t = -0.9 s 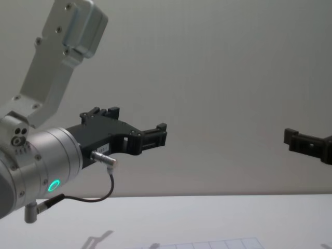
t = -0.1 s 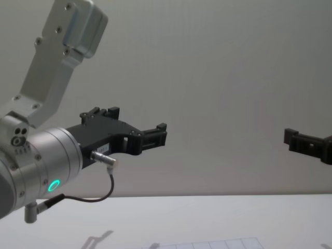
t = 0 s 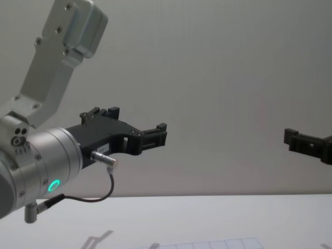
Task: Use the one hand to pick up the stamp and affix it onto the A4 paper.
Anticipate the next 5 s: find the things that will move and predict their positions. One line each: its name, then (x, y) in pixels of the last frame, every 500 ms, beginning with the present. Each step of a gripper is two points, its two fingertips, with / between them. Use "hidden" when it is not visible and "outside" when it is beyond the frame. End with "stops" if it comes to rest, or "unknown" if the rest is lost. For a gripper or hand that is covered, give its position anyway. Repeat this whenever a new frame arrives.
right gripper: (288, 137)/(331, 120) (288, 137)/(331, 120) (288, 137)/(331, 120) outside outside outside outside outside outside outside (303, 248)/(316, 243)

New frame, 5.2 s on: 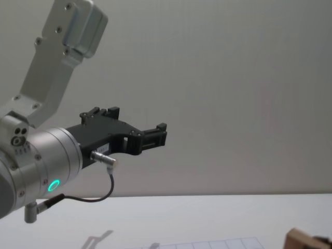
wooden stamp: (304, 245) hidden hidden (252, 245) (286, 197) hidden hidden hidden hidden hidden hidden
A4 grid paper: (213, 245) (207, 245) (197, 244) (184, 243) (186, 244) stops
right gripper: (303, 248)/(316, 243) outside outside (253, 248)/(269, 245) (286, 200)/(303, 195) outside outside outside outside outside outside

